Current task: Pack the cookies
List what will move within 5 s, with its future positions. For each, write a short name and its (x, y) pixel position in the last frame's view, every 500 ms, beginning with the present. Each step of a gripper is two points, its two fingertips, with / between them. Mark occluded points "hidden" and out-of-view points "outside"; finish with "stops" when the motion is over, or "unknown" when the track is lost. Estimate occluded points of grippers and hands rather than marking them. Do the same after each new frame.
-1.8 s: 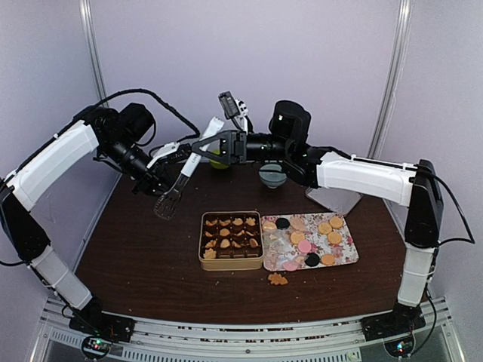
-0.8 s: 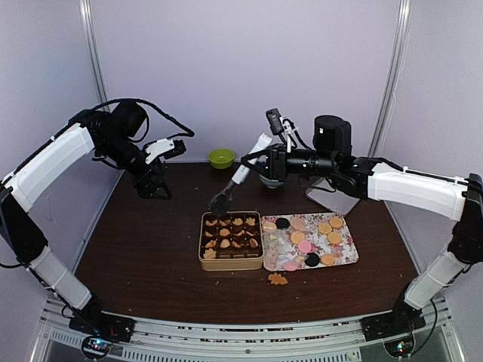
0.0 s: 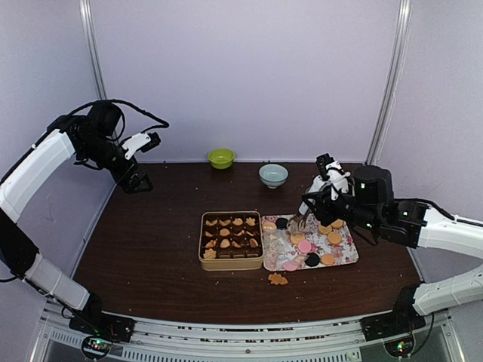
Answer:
white-handled metal tongs: (309, 205) (308, 215) (307, 222) (310, 220) (298, 204) (240, 211) (222, 216) (222, 218) (222, 220) (222, 221) (244, 198)
pink round cookie: (304, 246) (305, 246) (307, 246) (310, 246) (292, 231) (236, 241) (221, 246) (222, 247) (223, 249) (224, 253) (224, 254)
robot's left gripper: (138, 169)/(151, 188) (138, 170)/(152, 189) (138, 171)/(152, 191) (138, 171)/(151, 190) (138, 171)/(152, 190) (132, 176)/(146, 194) stops
robot's right gripper: (303, 197)/(311, 192) (301, 206)/(313, 200) (299, 215)/(311, 209) (303, 211)/(310, 208) (301, 196)/(308, 193) (221, 200)/(227, 195) (213, 210)/(219, 204) (213, 214)/(218, 208) (214, 214)/(219, 208) (213, 216)/(222, 206) (235, 189)/(244, 182)

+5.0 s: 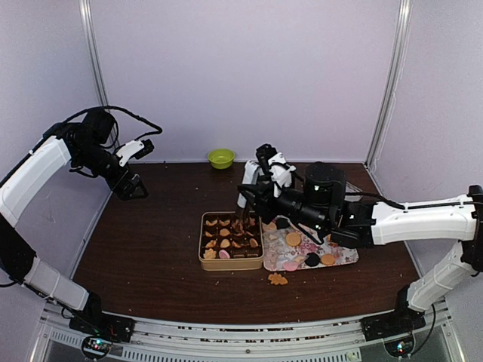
white-handled metal tongs: (246, 196) (289, 216) (293, 232) (293, 237) (296, 231) (305, 223) (292, 200) (258, 208) (239, 215) stops
pink round cookie: (290, 265) (290, 265) (291, 265) (292, 265) (293, 262) (303, 253) (283, 239) (254, 245) (240, 250) stops
robot's right gripper: (239, 187)/(248, 181) (284, 210)/(294, 203) (285, 225)/(296, 217) (285, 229)/(295, 221) (289, 225)/(296, 220) (297, 217)/(304, 212) (289, 196)/(296, 192) (242, 199)/(248, 194) (230, 208)/(236, 202) stops

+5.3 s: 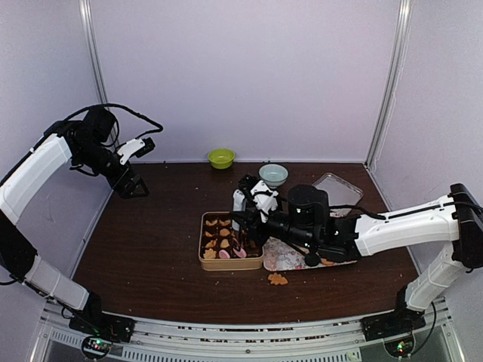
white-handled metal tongs: (240, 221) (242, 220) (256, 204) (280, 193) (289, 198) (286, 205) (296, 201) (309, 197) (327, 195) (337, 203) (338, 219)
robot's right gripper: (230, 214)/(236, 208) (234, 215)/(242, 207) (241, 203)/(250, 195) (285, 180)/(295, 175) (272, 187)/(282, 182) (279, 198)/(288, 194) (296, 191)/(305, 187) (302, 186)/(311, 183) (320, 186)/(329, 184) (335, 192)/(345, 190) (329, 215)/(341, 212)

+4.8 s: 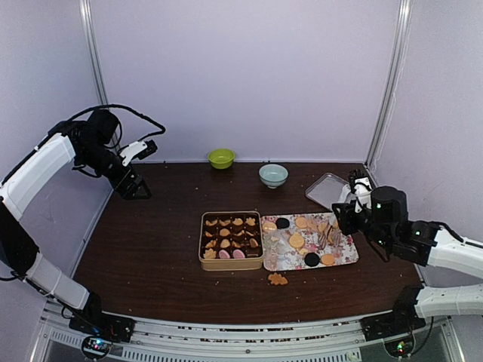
white-handled metal tongs: (338, 216) (338, 225) (341, 223) (341, 226) (341, 227) (337, 208) (286, 201) (258, 210) (254, 213) (255, 213) (269, 202)
orange round cookie: (328, 259) (328, 259) (331, 259) (331, 258) (329, 259) (321, 241) (277, 237) (256, 244) (254, 246) (251, 254) (251, 254)
robot's right gripper: (332, 207)/(344, 204) (331, 217)/(343, 214) (338, 214)/(350, 211) (336, 217)/(348, 214) (338, 217)/(345, 216) (337, 204)/(344, 202) (281, 189)/(287, 185) (247, 203)/(252, 198) (246, 207)/(251, 201) (246, 209)/(252, 202) (260, 194)/(266, 189)

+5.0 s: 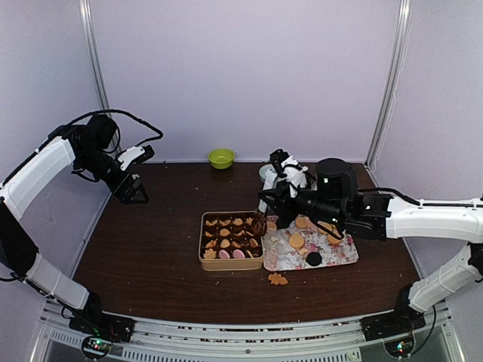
white-handled metal tongs: (266, 202) (324, 205) (339, 220) (339, 229) stops
robot's right gripper: (260, 194)/(266, 189) (325, 188)/(332, 189) (347, 203)/(353, 209) (347, 218)/(356, 230) (344, 200)/(356, 213) (308, 170)/(320, 173) (307, 173)/(319, 176) (315, 199)/(327, 198) (317, 195)/(329, 194) (347, 196)/(359, 199) (356, 201)/(366, 206)

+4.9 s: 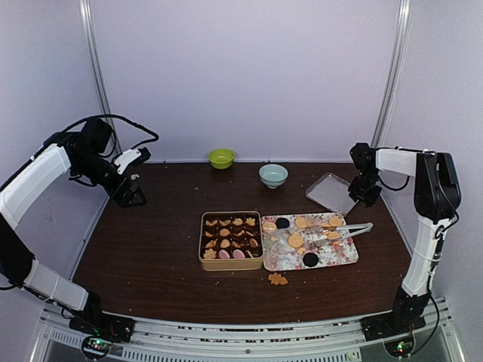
white-handled metal tongs: (339, 233) (339, 233) (339, 233) (339, 233) (340, 236) (343, 242) (346, 249) stops
floral tray: (309, 241) (309, 241) (309, 241) (309, 241) (309, 243) (310, 248) (311, 254) stops
tan round biscuit: (296, 241) (296, 241) (296, 241) (296, 241) (296, 242) (297, 247) (299, 252) stops
leaf-shaped cookie: (278, 279) (278, 279) (278, 279) (278, 279) (278, 281) (278, 285) (278, 289) stops
robot's left gripper: (131, 186)/(145, 202) (132, 187)/(146, 204) (132, 190)/(146, 207) (133, 191)/(146, 208) (133, 191)/(146, 208) (133, 191)/(146, 208) (134, 192)/(147, 209) (134, 193)/(147, 209) (136, 192)/(148, 209) (209, 158)/(219, 172) (258, 173)/(270, 187)
robot's right gripper: (356, 200)/(366, 206) (349, 203)/(358, 207) (349, 205)/(357, 210) (336, 201)/(344, 205) (319, 208)/(329, 211) (311, 214)/(322, 216) (311, 210)/(323, 213) (326, 195)/(336, 198) (321, 193)/(331, 194) (339, 176)/(351, 180) (335, 191)/(345, 194)

